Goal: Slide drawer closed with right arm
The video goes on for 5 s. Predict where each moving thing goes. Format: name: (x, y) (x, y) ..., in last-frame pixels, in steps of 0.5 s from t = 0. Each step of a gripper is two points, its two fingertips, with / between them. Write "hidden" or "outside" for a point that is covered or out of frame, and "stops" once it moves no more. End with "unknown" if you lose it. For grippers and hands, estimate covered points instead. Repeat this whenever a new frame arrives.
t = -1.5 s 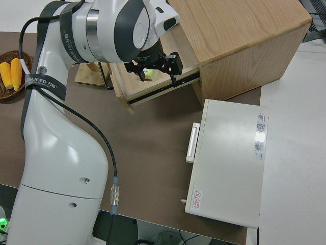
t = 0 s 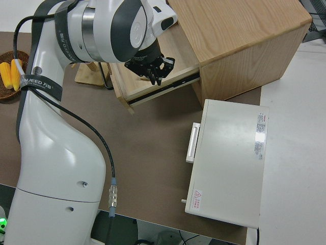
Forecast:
black robot gripper: (153, 84)/(159, 85) (146, 84)/(150, 85) (139, 84)/(142, 85) (118, 83)/(121, 84) (98, 83)/(101, 83) (87, 84)/(90, 83) (76, 86)/(80, 84) (79, 84)/(83, 82) (87, 81)/(91, 79) (95, 78)/(99, 76) (102, 76)/(106, 74)

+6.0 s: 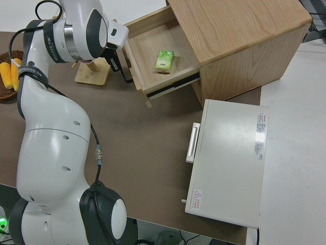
wooden drawer with black handle: (163, 53) (168, 51) (174, 49) (180, 47) (187, 45) (194, 43) (198, 41) stops
small green carton: (165, 61) (173, 58) (181, 55) (188, 52) hidden hidden hidden hidden hidden hidden hidden
black robot gripper: (116, 71)/(119, 69) (126, 70)/(129, 67) (136, 68)/(140, 65) (147, 66)/(151, 64) (162, 66)/(165, 64) (174, 67)/(177, 64) (180, 67)/(183, 65) (183, 67)/(186, 65) (161, 71)/(164, 69) (140, 75)/(143, 73) (150, 86)/(153, 86)

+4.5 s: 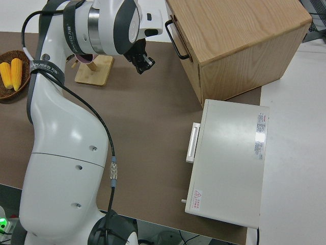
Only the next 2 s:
black robot gripper: (140, 74)/(142, 72) (150, 85)/(152, 85) (158, 96)/(161, 96) (156, 96)/(159, 96) (139, 90)/(162, 91)

